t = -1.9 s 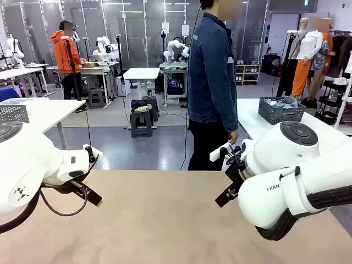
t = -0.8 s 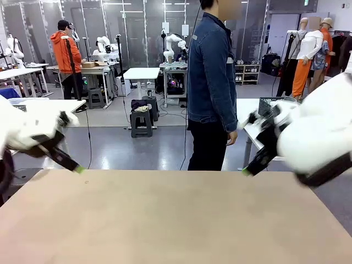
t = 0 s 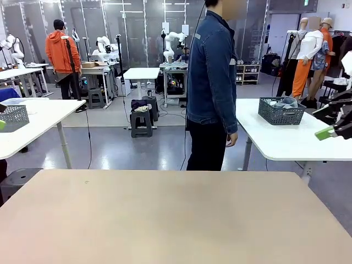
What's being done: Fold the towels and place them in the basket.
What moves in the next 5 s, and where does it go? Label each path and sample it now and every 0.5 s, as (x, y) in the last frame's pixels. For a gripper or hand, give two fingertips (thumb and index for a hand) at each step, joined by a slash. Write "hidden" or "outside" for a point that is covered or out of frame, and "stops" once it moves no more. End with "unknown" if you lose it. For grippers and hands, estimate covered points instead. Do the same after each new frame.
green towel: hidden hidden hidden hidden hidden hidden hidden hidden hidden (265, 69) (245, 100)
dark grey perforated basket: (281, 111) (281, 111) (281, 111) (281, 111) (281, 111) (279, 111) (270, 94) (269, 83) (275, 74) (281, 65) (281, 62)
blue-grey towel: (285, 105) (285, 105) (285, 105) (285, 105) (285, 105) (284, 104) (273, 87) (268, 82) (268, 86) (267, 90) (250, 106)
off-white towel: (273, 104) (273, 104) (273, 104) (273, 104) (273, 104) hidden hidden hidden hidden (268, 82) (262, 102)
hand on the left: (234, 144)/(227, 147) (235, 151)/(228, 154) (239, 157)/(231, 160) (238, 152)/(231, 155) (266, 120)/(264, 126) (286, 104)/(285, 111) (279, 87)/(279, 95) (278, 76)/(278, 83) (281, 68)/(282, 74) (284, 61)/(285, 65) (285, 57)/(285, 63)
hand on the right: outside outside outside outside (266, 95)/(271, 96) outside outside outside outside (260, 62)/(265, 61) (260, 60)/(265, 57)
robot's left gripper: (5, 127)/(7, 111) outside outside outside outside outside outside stops
robot's right gripper: (314, 117)/(316, 136) (327, 114)/(336, 133) (321, 114)/(332, 132) (322, 114)/(332, 132) (323, 116)/(334, 134) (330, 113)/(343, 130) (333, 113)/(348, 130) stops

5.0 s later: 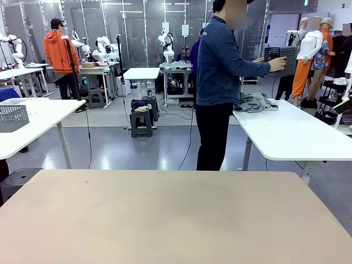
green towel: (245, 100) (244, 100) (244, 100) (244, 100) hidden hidden hidden (244, 99) (245, 97) (247, 90) (240, 88)
dark grey perforated basket: (281, 62) (279, 78) (284, 112) (308, 127) (327, 131) stops
hand on the left: (285, 57)/(285, 63) (279, 72)/(285, 75) (246, 109)/(248, 116) (221, 141)/(218, 145) (221, 145)/(217, 149) (236, 148)/(229, 152) (235, 152)/(226, 155) (233, 144)/(226, 148) (238, 121)/(234, 127) (246, 90)/(245, 97) (248, 93)/(249, 100)
hand on the right: (260, 60)/(265, 57) (266, 69)/(272, 67) (265, 100)/(274, 103) (283, 110)/(294, 112) (300, 114)/(316, 111) (269, 108)/(278, 107) (249, 99)/(255, 97) (240, 92)/(244, 89) (243, 87)/(247, 85) (241, 71)/(245, 69) (241, 65)/(244, 63)

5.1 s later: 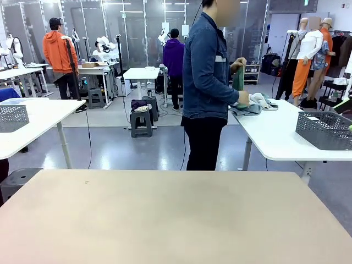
green towel: (238, 88) (237, 117) (229, 112) (221, 107) (213, 102) (188, 124) (162, 146) (149, 223) (155, 217) stops
hand on the left: (248, 96)/(249, 103) (258, 101)/(255, 108) (243, 88)/(242, 94) (228, 75)/(228, 81) (213, 63)/(215, 67) (164, 85)/(164, 91) (116, 107)/(113, 115) (114, 174)/(113, 182) (121, 177)/(124, 184) (151, 160)/(156, 166) (180, 145)/(186, 149)
hand on the right: (241, 65)/(245, 63) outside outside outside (221, 87)/(222, 92) (216, 103)/(214, 111) (211, 119)/(207, 129) (197, 179)/(195, 190) (197, 179)/(197, 189) (213, 161)/(216, 168) (228, 142)/(234, 146)

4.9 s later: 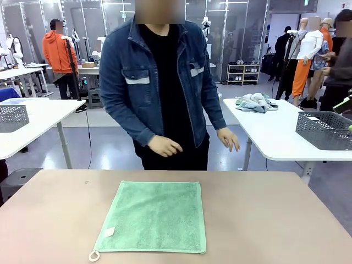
blue-grey towel: (251, 106) (251, 106) (251, 106) (252, 107) (251, 108) (251, 110) (258, 108) (277, 91) (278, 111) (267, 119) (265, 118)
hand on the left: (175, 146)/(182, 151) (201, 138)/(203, 143) (227, 130)/(224, 136) (250, 109)/(248, 117) (262, 102)/(265, 109) (264, 104)/(266, 111) (275, 95)/(276, 101) (291, 73)/(293, 79) (273, 104)/(272, 110) (257, 115)/(254, 122) (269, 110)/(267, 117)
hand on the right: (227, 146)/(232, 151) (236, 126)/(242, 128) (245, 105)/(252, 105) (249, 97)/(255, 98) (251, 90)/(255, 89) (249, 89)/(253, 90) (258, 84)/(262, 84) (270, 69)/(276, 66) outside outside outside
robot's left gripper: outside outside/(11, 127) (18, 205)/(31, 182) (18, 215)/(31, 191) (21, 216)/(35, 192) (68, 239)/(80, 213) (88, 259)/(100, 232) (95, 261)/(107, 233) (94, 261)/(105, 233) (93, 259)/(103, 232) (92, 262)/(101, 234)
robot's right gripper: (333, 113)/(348, 130) (309, 130)/(321, 151) (265, 185)/(267, 213) (257, 191)/(257, 219) (256, 192)/(256, 220) (218, 223)/(221, 255) (204, 242)/outside (204, 241)/outside (206, 243)/outside (205, 244)/outside (202, 244)/outside

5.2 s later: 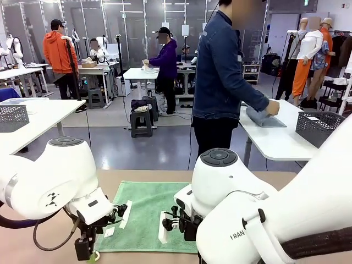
blue-grey towel: (265, 117) (266, 118) (266, 118) (267, 119) (267, 118) (262, 114) (258, 111) (261, 113) (262, 116) stops
hand on the left: (277, 107)/(276, 114) (283, 112)/(281, 118) (285, 115)/(280, 121) (278, 119)/(274, 125) (269, 119)/(265, 126) (262, 117)/(259, 125) (259, 118)/(255, 125) (258, 119)/(254, 126) (256, 120)/(252, 126) (259, 119)/(255, 125) (265, 117)/(262, 123)
hand on the right: outside outside outside outside (254, 104)/(259, 104) (250, 101)/(255, 101) (252, 99)/(259, 99) (261, 106)/(269, 107) (261, 113)/(269, 115) outside outside
robot's left gripper: (91, 263)/(101, 236) (89, 263)/(100, 239) (88, 262)/(99, 238) (89, 263)/(100, 241) (90, 261)/(100, 241) (93, 258)/(101, 240) (96, 256)/(102, 243) (96, 256)/(103, 243) (97, 256)/(103, 244) (101, 250)/(102, 249) (101, 251)/(102, 249)
robot's right gripper: (200, 243)/outside (200, 244)/outside (202, 242)/outside (203, 246)/outside (204, 246)/outside (205, 248)/(205, 262) (204, 248)/(204, 260) (205, 247)/(205, 258) (204, 250)/(204, 254) (204, 252)/(204, 254) (202, 253)/(202, 255)

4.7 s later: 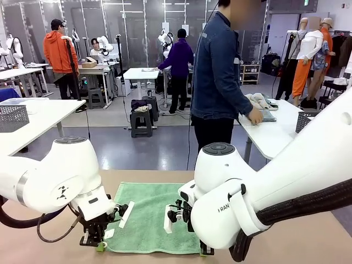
green towel: (155, 219) (155, 219) (154, 218) (154, 215) (155, 207) (155, 204) (155, 202) (155, 201) (155, 198) (156, 196) (155, 195)
blue-grey towel: (262, 116) (260, 116) hidden hidden hidden hidden (284, 140) stops
hand on the left: (262, 118)/(257, 124) (268, 117)/(265, 122) (272, 125)/(269, 131) (275, 131)/(272, 137) outside outside outside outside (237, 157)/(229, 160) (236, 157)/(228, 160) outside
robot's left gripper: (101, 251)/(102, 249) (101, 251)/(102, 249) (102, 249)/(103, 247) (118, 221)/(119, 219) (119, 206)/(120, 204) (115, 193)/(116, 191) (114, 194)/(115, 192) (114, 188)/(115, 186) (117, 178)/(118, 177) stops
robot's right gripper: (203, 254)/(203, 256) (201, 251)/(201, 253) (201, 248)/(201, 250) (190, 219)/(190, 221) (194, 205)/(194, 206) (201, 196)/(201, 197) (202, 195)/(202, 197) (203, 189)/(203, 191) (201, 186)/(201, 187) stops

